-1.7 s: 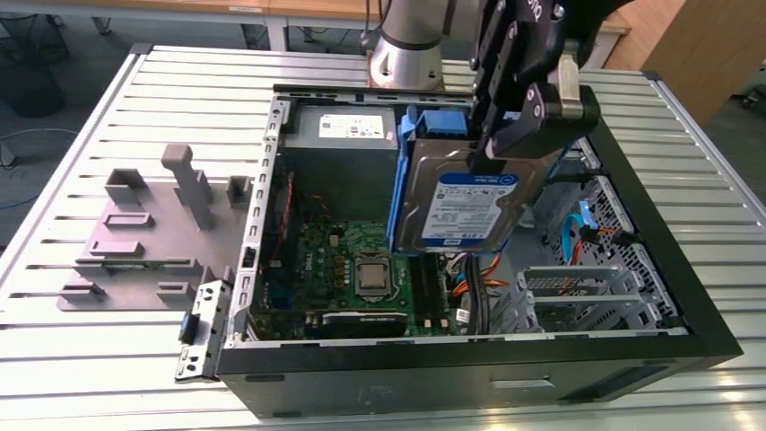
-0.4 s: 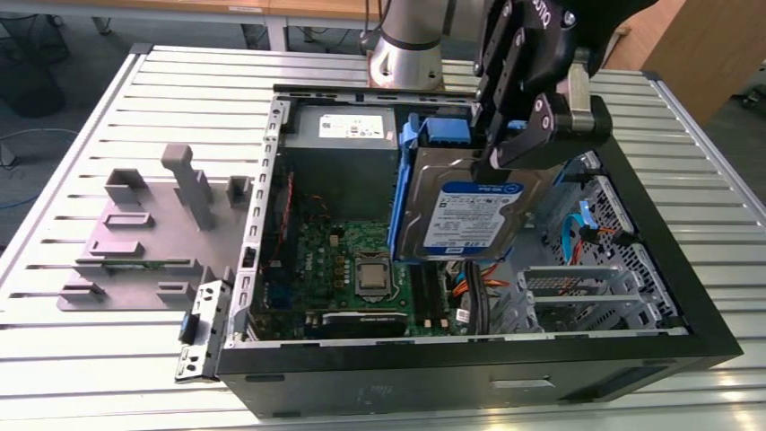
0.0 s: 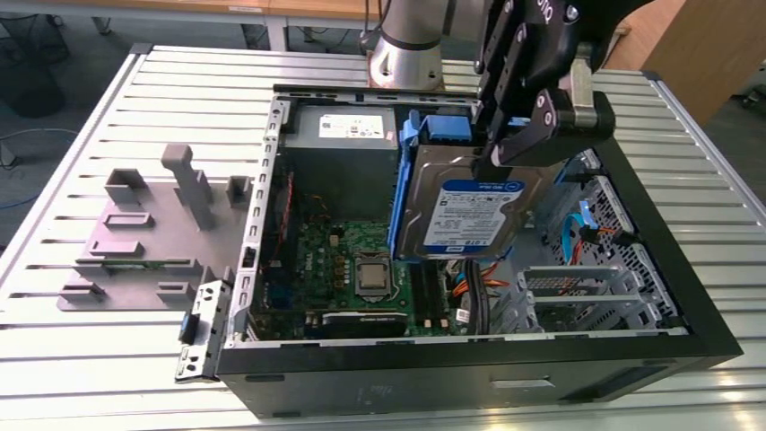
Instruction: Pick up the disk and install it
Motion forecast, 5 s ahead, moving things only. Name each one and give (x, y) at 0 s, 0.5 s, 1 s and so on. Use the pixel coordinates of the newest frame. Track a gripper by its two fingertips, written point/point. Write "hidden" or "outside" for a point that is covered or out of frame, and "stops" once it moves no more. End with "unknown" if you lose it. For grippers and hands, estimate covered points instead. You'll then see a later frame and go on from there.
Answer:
hard disk in blue caddy: (474, 192) (476, 196) (480, 198) (486, 198) (502, 198) (519, 199) (533, 205) (544, 212) (554, 218) (569, 220) (582, 221)
black robot gripper: (491, 176)/(487, 153) (492, 180)/(489, 158) (497, 182)/(493, 160) (503, 183)/(499, 160) (524, 184)/(519, 161) (544, 186)/(539, 163) (558, 192)/(553, 170) (571, 200)/(565, 177) (582, 208)/(576, 185) (599, 211)/(592, 188) (616, 212)/(608, 190)

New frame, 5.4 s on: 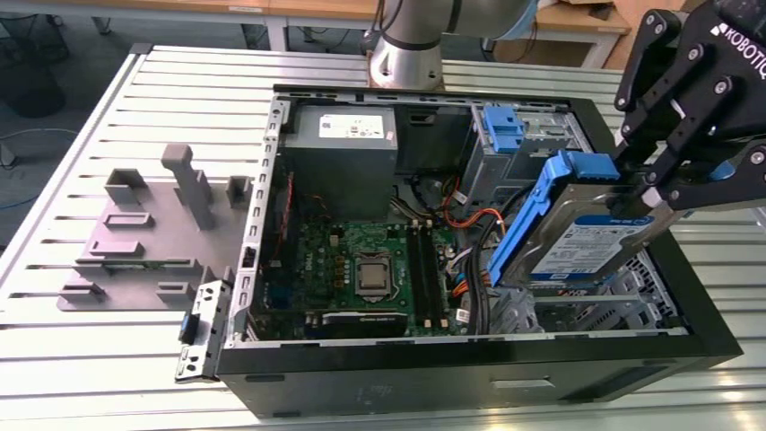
hard disk in blue caddy: (591, 223) (592, 222) (596, 222) (606, 223) (616, 225) (626, 226) (628, 227) stops
black robot gripper: (627, 213)/(620, 190) (628, 213)/(621, 190) (633, 214)/(626, 191) (646, 216)/(638, 193) (658, 217)/(651, 195) (670, 219)/(663, 196) (673, 220)/(665, 197) stops

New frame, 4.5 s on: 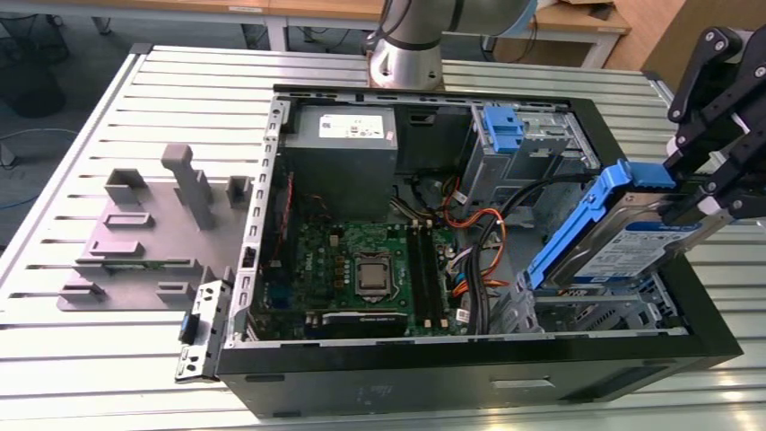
hard disk in blue caddy: (634, 229) (634, 229) (633, 229) (632, 230) (631, 231) (630, 232) (628, 234) (625, 237) (623, 239) (620, 242) (617, 245)
black robot gripper: (679, 221)/(671, 199) (678, 221)/(671, 199) (677, 222)/(669, 199) (675, 223)/(668, 200) (673, 224)/(666, 202) (671, 225)/(664, 203) (668, 227)/(661, 206) (664, 230)/(657, 209) (660, 234)/(654, 213) (657, 237)/(650, 216) (652, 241)/(646, 220)

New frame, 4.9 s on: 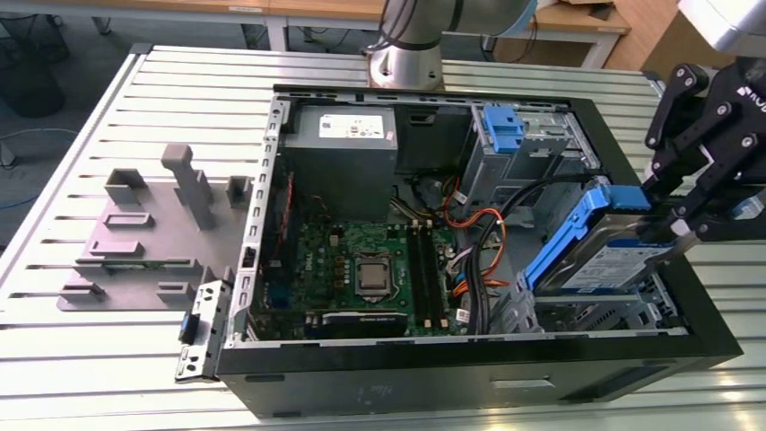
hard disk in blue caddy: (618, 244) (613, 250) (608, 255) (604, 260) (599, 265) (595, 271) (590, 275) (585, 281) (579, 288) (572, 296) (566, 303)
black robot gripper: (653, 239)/(647, 219) (646, 245)/(640, 226) (639, 251)/(633, 232) (632, 257)/(626, 239) (626, 263)/(620, 245) (619, 269)/(613, 251) (613, 275)/(608, 257) (609, 279)/(603, 257) (608, 282)/(598, 251) (608, 285)/(593, 245) (607, 287)/(589, 239)

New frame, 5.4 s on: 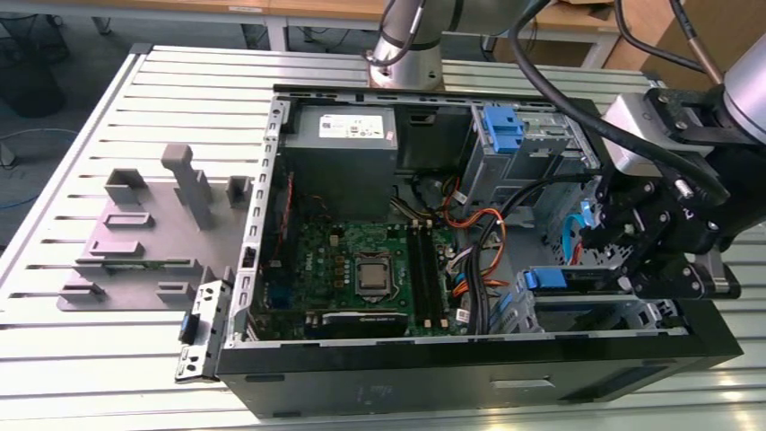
black robot gripper: (604, 287)/(588, 239) (603, 286)/(586, 238) (602, 285)/(585, 237) (602, 285)/(585, 237) (602, 285)/(585, 237) (603, 284)/(586, 237) (605, 281)/(587, 235) (606, 279)/(588, 234) (606, 277)/(589, 233) (605, 274)/(588, 232) (603, 271)/(587, 231)

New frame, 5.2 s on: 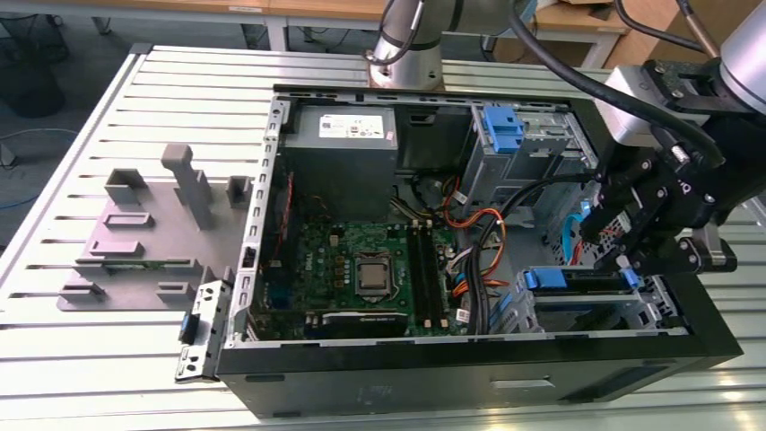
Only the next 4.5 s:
black robot gripper: (602, 269)/(586, 231) (601, 270)/(586, 231) (601, 270)/(586, 230) (600, 270)/(586, 230) (600, 271)/(585, 230) (598, 268)/(586, 233) (597, 264)/(588, 238) (595, 260)/(589, 242) stops

